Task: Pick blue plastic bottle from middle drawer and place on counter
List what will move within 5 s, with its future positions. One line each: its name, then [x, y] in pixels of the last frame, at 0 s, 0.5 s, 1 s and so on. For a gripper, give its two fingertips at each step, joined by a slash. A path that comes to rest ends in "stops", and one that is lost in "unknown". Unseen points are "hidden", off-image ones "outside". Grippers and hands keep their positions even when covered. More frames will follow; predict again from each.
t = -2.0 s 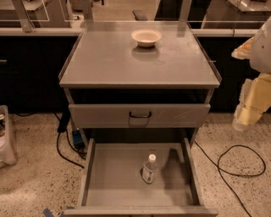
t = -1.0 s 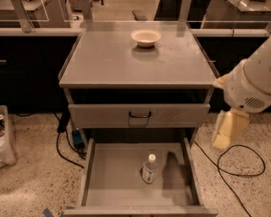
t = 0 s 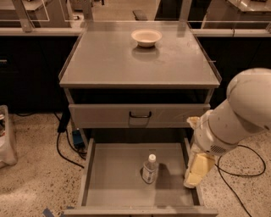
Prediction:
robot gripper with yellow fingers: [189, 185]/[188, 121] [174, 192]/[174, 131] [165, 197]/[168, 140] [160, 202]/[164, 147] [156, 202]/[161, 150] [151, 203]/[158, 152] [140, 202]/[149, 153] [139, 199]/[148, 152] [140, 193]/[147, 149] [140, 193]/[149, 148] [140, 185]/[147, 151]

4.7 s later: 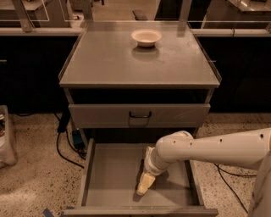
clear plastic bottle with blue label: hidden [150, 170] [149, 171] [149, 172] [151, 175] [156, 171] [163, 152] [168, 135] [171, 125] [173, 110] [176, 90]
robot gripper with yellow fingers: [140, 194]/[149, 148] [139, 180]/[146, 153] [139, 174]/[143, 158] [139, 174]/[141, 163] [141, 175]/[143, 165] [144, 168]/[145, 159] [149, 150]/[150, 142] [154, 133]/[154, 126] [156, 124]/[157, 117] [157, 103]/[157, 95] [160, 79]/[159, 72]

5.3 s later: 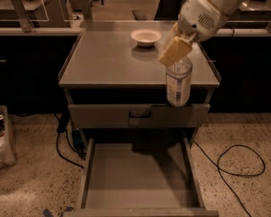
clear plastic bottle with blue label: [179, 75] [183, 64] [176, 60] [164, 55] [145, 48] [136, 51] [132, 53] [132, 54] [133, 54] [135, 54] [141, 56]
robot gripper with yellow fingers: [163, 62]/[161, 55] [166, 50]/[164, 43] [160, 47]/[158, 40] [149, 41]/[147, 35] [131, 34]/[130, 28] [123, 36]/[121, 30] [118, 38]/[117, 32] [119, 38]/[118, 32] [119, 38]/[118, 32] [117, 42]/[120, 25] [115, 45]/[123, 12]

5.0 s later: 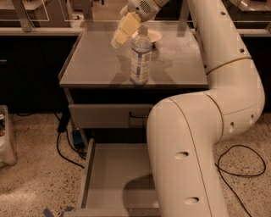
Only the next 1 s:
robot gripper with yellow fingers: [115, 45]/[123, 12] [120, 33]/[128, 6] [124, 22]/[133, 0]

